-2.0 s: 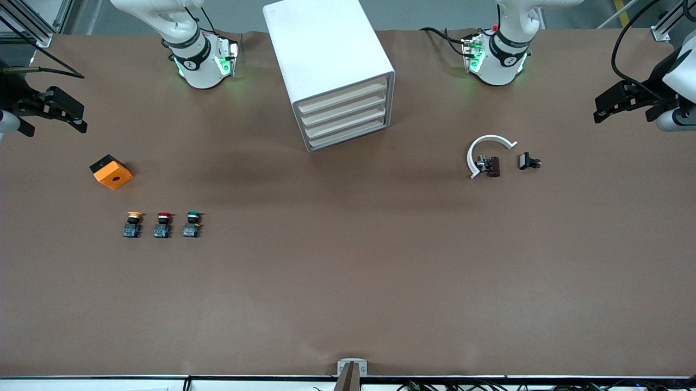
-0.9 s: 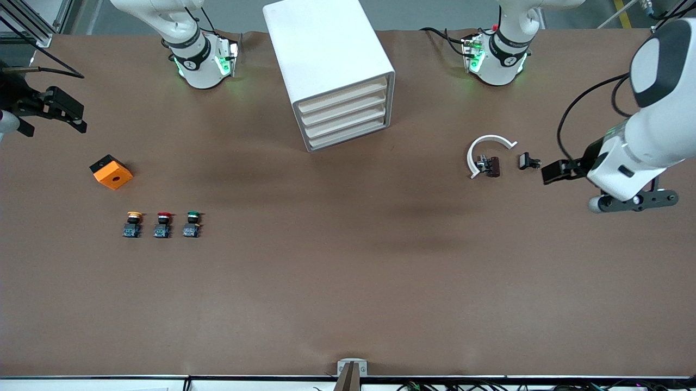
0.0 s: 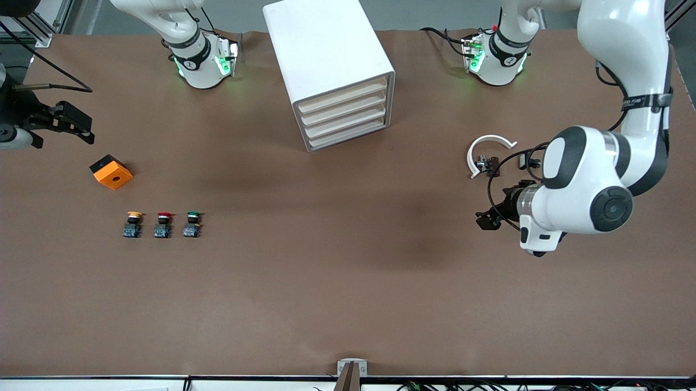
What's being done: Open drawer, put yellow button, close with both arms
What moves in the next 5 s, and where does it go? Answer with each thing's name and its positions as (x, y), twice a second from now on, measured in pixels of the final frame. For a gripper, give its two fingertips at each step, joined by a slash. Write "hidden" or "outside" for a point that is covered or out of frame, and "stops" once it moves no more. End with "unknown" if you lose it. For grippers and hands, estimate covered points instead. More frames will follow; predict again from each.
white drawer: (328, 55) (328, 55) (328, 55) (328, 55) (328, 55) (328, 55) (328, 55) (334, 70) (343, 90) (356, 118) (359, 127)
robot's left gripper: (478, 216)/(503, 193) (456, 218)/(467, 188) (429, 208)/(434, 179) (399, 177)/(403, 148) (374, 141)/(379, 113) (354, 123)/(355, 101) (346, 110)/(345, 93) (341, 96)/(341, 93) (355, 124)/(354, 121) (375, 157)/(374, 154) (380, 174)/(378, 166)
robot's right gripper: (44, 144)/(91, 140) (37, 156)/(85, 154) (22, 174)/(68, 173) (33, 208)/(74, 205) (62, 226)/(97, 220) (85, 231)/(118, 224) (102, 231)/(132, 224) (113, 230)/(142, 225) (112, 229)/(138, 225) (122, 229)/(135, 227) (118, 222)/(131, 221)

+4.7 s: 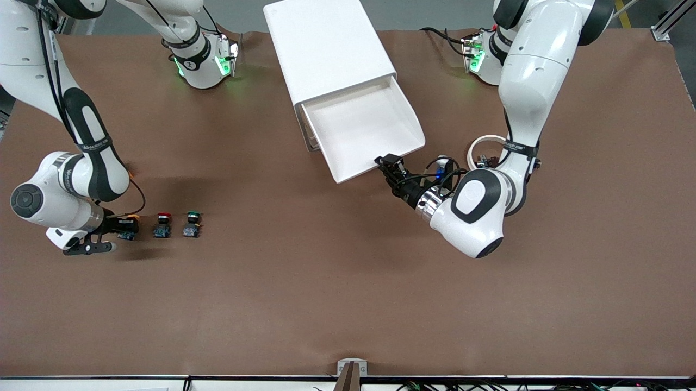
yellow push button: (128, 227) (120, 209) (151, 175) (197, 139) (305, 107) (341, 130) (355, 138) stops
robot's left gripper: (376, 161)/(375, 158) (388, 184)/(384, 168) (418, 214)/(415, 187) (467, 240)/(471, 206) (496, 241)/(505, 207) (505, 236)/(518, 203) (496, 236)/(515, 208) (482, 231)/(507, 208) (466, 230)/(492, 208) (450, 228)/(478, 208) (433, 232)/(461, 214)
robot's right gripper: (122, 230)/(135, 229) (115, 210)/(129, 210) (131, 171)/(147, 174) (188, 137)/(203, 144) (297, 103)/(309, 113) (337, 126)/(346, 137) (349, 133)/(358, 144) (353, 133)/(361, 144) (354, 132)/(362, 144) (350, 126)/(367, 149) (343, 120)/(363, 147)

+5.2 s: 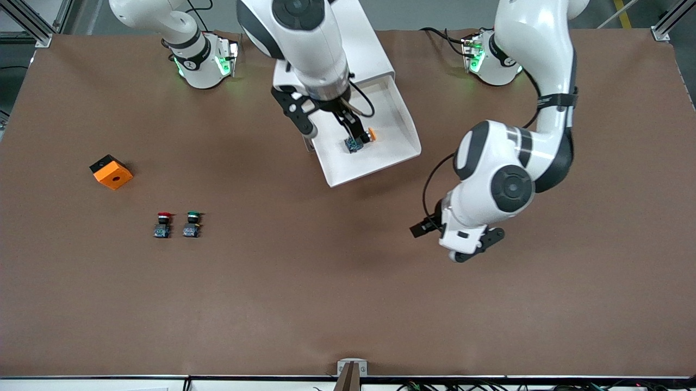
yellow push button: (360, 140) (355, 131) (351, 122) (346, 113) hidden hidden hidden hidden hidden hidden hidden
white drawer: (358, 129) (353, 120) (349, 111) (345, 102) (332, 67) (329, 58) stops
robot's left gripper: (417, 229)/(446, 213) (380, 208)/(409, 195) (359, 178)/(389, 168) (348, 154)/(378, 147) (333, 135)/(362, 128) (323, 120)/(351, 112) (321, 118)/(349, 109) (363, 168)/(390, 155) (432, 225)/(459, 205) (503, 238)/(532, 216) (566, 211)/(600, 192)
robot's right gripper: (331, 106)/(353, 133) (244, 80)/(277, 102) (134, 87)/(176, 94) (51, 115)/(93, 113) (31, 119)/(77, 116) (30, 119)/(77, 116) (29, 119)/(76, 116) (28, 119)/(75, 116) (29, 119)/(76, 116) stops

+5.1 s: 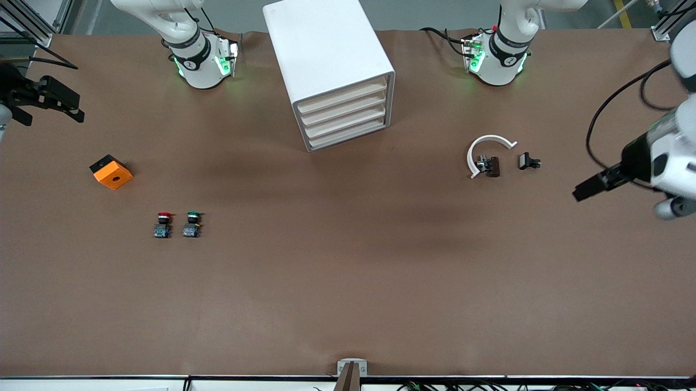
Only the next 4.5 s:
robot's left gripper: (576, 198)/(612, 182) (593, 154)/(636, 149) (582, 148)/(626, 145) (581, 142)/(625, 140) (584, 140)/(628, 137) (581, 136)/(626, 134) (581, 126)/(628, 126) stops

